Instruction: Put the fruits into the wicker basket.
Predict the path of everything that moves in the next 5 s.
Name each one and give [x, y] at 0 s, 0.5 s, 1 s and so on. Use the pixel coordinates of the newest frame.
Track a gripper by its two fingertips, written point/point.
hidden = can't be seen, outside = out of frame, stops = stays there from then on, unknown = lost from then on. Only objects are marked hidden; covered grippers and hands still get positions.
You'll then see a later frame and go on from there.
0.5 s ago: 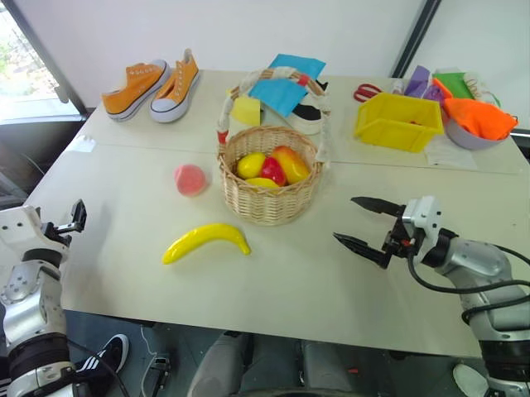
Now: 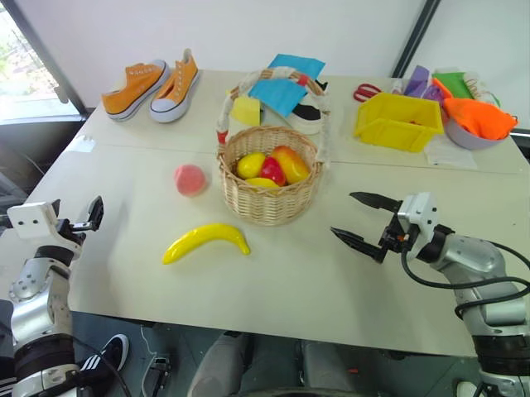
yellow banana: [207, 237] [207, 237] [207, 237] [208, 237] [210, 241] [213, 222] [228, 173] [257, 137] [272, 159] [269, 165] [267, 170]
left gripper: [60, 199]/[100, 196] [110, 208]/[141, 216] [160, 217]/[181, 237] [196, 225]/[210, 253] [200, 232]/[211, 254] [200, 218]/[212, 231] [209, 175]/[226, 185] [234, 139]/[253, 150] [228, 131]/[257, 148] [184, 149]/[215, 160] [141, 166]/[172, 172]
right gripper: [330, 227]/[349, 194] [333, 252]/[344, 212] [336, 276]/[338, 230] [333, 284]/[335, 235] [327, 271]/[332, 225] [326, 259]/[335, 216] [326, 243]/[340, 202] [323, 226]/[340, 189] [317, 223]/[336, 186] [308, 232]/[327, 193] [298, 241]/[317, 200]

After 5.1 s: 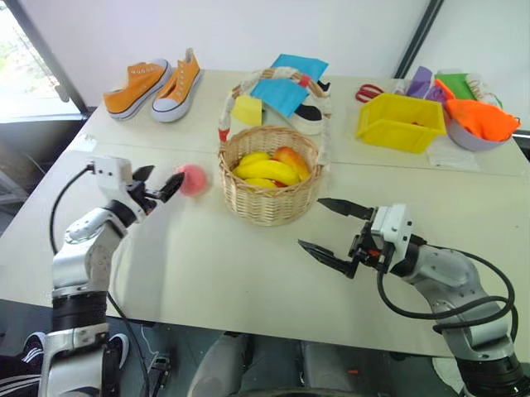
yellow banana: [267, 170] [265, 170] [263, 170] [268, 170] [259, 170] [257, 173] [259, 173] [263, 171] [308, 165] [427, 172] [435, 174]
pink peach: [190, 179] [188, 179] [186, 179] [200, 149] [244, 146] [232, 156] [234, 156] [238, 154] [283, 150] [403, 153] [415, 152]
wicker basket: [270, 168] [270, 168] [270, 168] [270, 168] [263, 168] [260, 170] [262, 170] [265, 168] [310, 162] [430, 170] [437, 172]
yellow lemon: [253, 164] [252, 164] [250, 164] [256, 164] [247, 164] [253, 163] [254, 163] [258, 161] [277, 156] hidden hidden
orange-red mango: [291, 165] [289, 165] [287, 165] [293, 165] [285, 165] [282, 168] [286, 168] [289, 166] [332, 161] [449, 172] [456, 176]
red fruit: [273, 178] [272, 178] [270, 178] [276, 178] [266, 179] [263, 182] [265, 182] [269, 180] [312, 175] [425, 183] hidden
yellow fruit: [259, 185] [258, 185] [256, 185] [262, 185] [249, 185] [245, 187] [248, 187] [252, 186] [295, 181] [406, 186] hidden
left gripper: [155, 165]/[185, 172] [166, 167]/[193, 173] [178, 168]/[201, 174] [189, 127]/[216, 143] [236, 117]/[269, 132] [233, 146]/[258, 171] [133, 201]/[160, 222] [153, 198]/[179, 222] [180, 190]/[204, 215] [235, 171]/[254, 200] [228, 173]/[247, 198]
right gripper: [297, 240]/[317, 199] [297, 235]/[317, 195] [296, 231]/[316, 190] [302, 218]/[324, 180] [311, 206]/[336, 172] [307, 184]/[337, 151] [282, 154]/[321, 132] [302, 148]/[326, 143] [355, 138]/[369, 137] [488, 154]/[502, 152] [473, 170]/[508, 172]

